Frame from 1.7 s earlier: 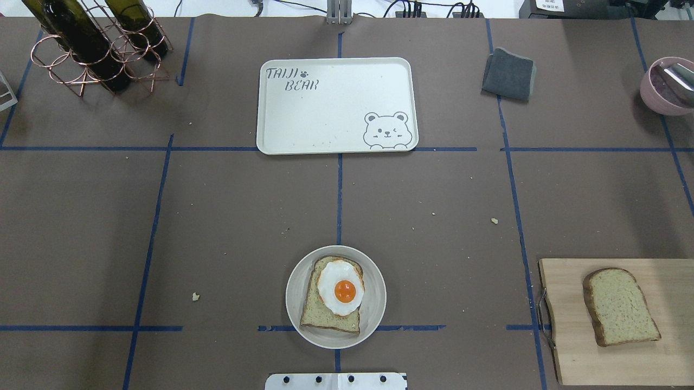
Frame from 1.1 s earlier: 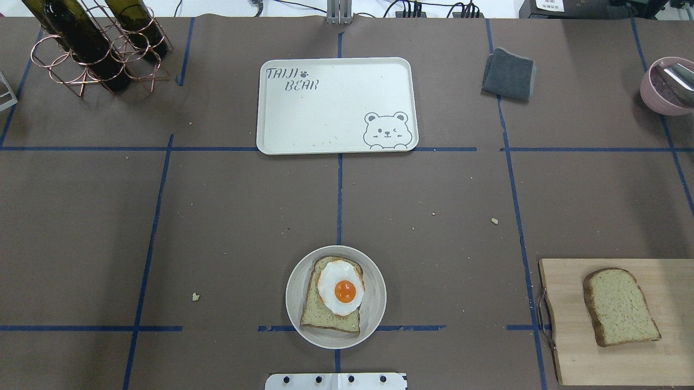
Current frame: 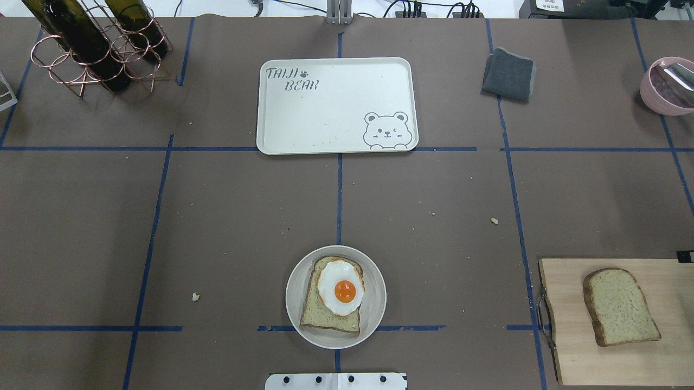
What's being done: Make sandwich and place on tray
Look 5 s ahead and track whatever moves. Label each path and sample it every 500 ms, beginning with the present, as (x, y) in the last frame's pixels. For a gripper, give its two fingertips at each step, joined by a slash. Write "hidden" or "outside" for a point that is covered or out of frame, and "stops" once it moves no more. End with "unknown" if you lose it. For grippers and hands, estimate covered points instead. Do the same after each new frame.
plain bread slice: (620, 307) (620, 307) (620, 307) (620, 307) (620, 307) (620, 307) (620, 307) (620, 307) (609, 306) (596, 305) (502, 295)
robot's right gripper: (679, 257)/outside (650, 280)/(682, 277) (646, 299)/(672, 294) (647, 306)/(669, 300) (639, 307)/(658, 301) (637, 308)/(655, 303) (635, 308)/(650, 303) (635, 307)/(646, 304) (637, 303)/(639, 302) (620, 300)/(622, 299) (553, 277)/(554, 277)

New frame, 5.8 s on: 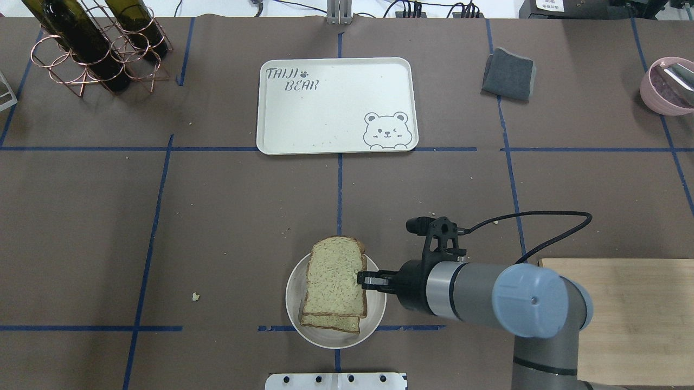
robot's left gripper: outside outside outside outside outside outside outside (4, 92)/(33, 114) (141, 181)/(171, 188) (213, 245)/(250, 243) (268, 277)/(292, 274)
robot's right gripper: (360, 278)/(361, 278) (353, 293)/(355, 293) (354, 291)/(371, 292) (365, 269)/(408, 274) (446, 183)/(492, 185) (604, 142)/(649, 129) outside outside outside outside outside

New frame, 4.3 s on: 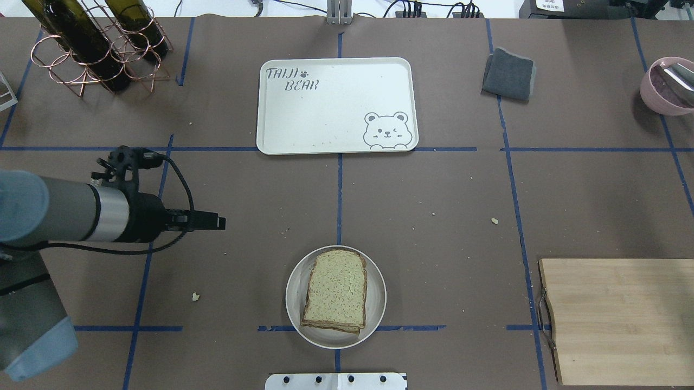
plain bread slice: (335, 289) (335, 289) (335, 289) (337, 288) (341, 267) (343, 188) (345, 128) (345, 115) (345, 102) stops
round white plate: (336, 297) (336, 297) (336, 297) (337, 296) (340, 276) (342, 198) (343, 140) (344, 128) (345, 116) stops
bread slice with egg: (332, 296) (332, 296) (332, 296) (333, 295) (338, 275) (340, 197) (342, 138) (344, 126) (345, 113) stops
robot's left gripper: (188, 223)/(223, 223) (247, 270)/(280, 266) (279, 285)/(300, 283) (286, 295)/(300, 294) (295, 283)/(297, 283) (296, 205)/(298, 205) (302, 114)/(304, 114) (302, 106)/(303, 106) (295, 110)/(311, 108) (240, 103)/(277, 103) (95, 90)/(137, 102)

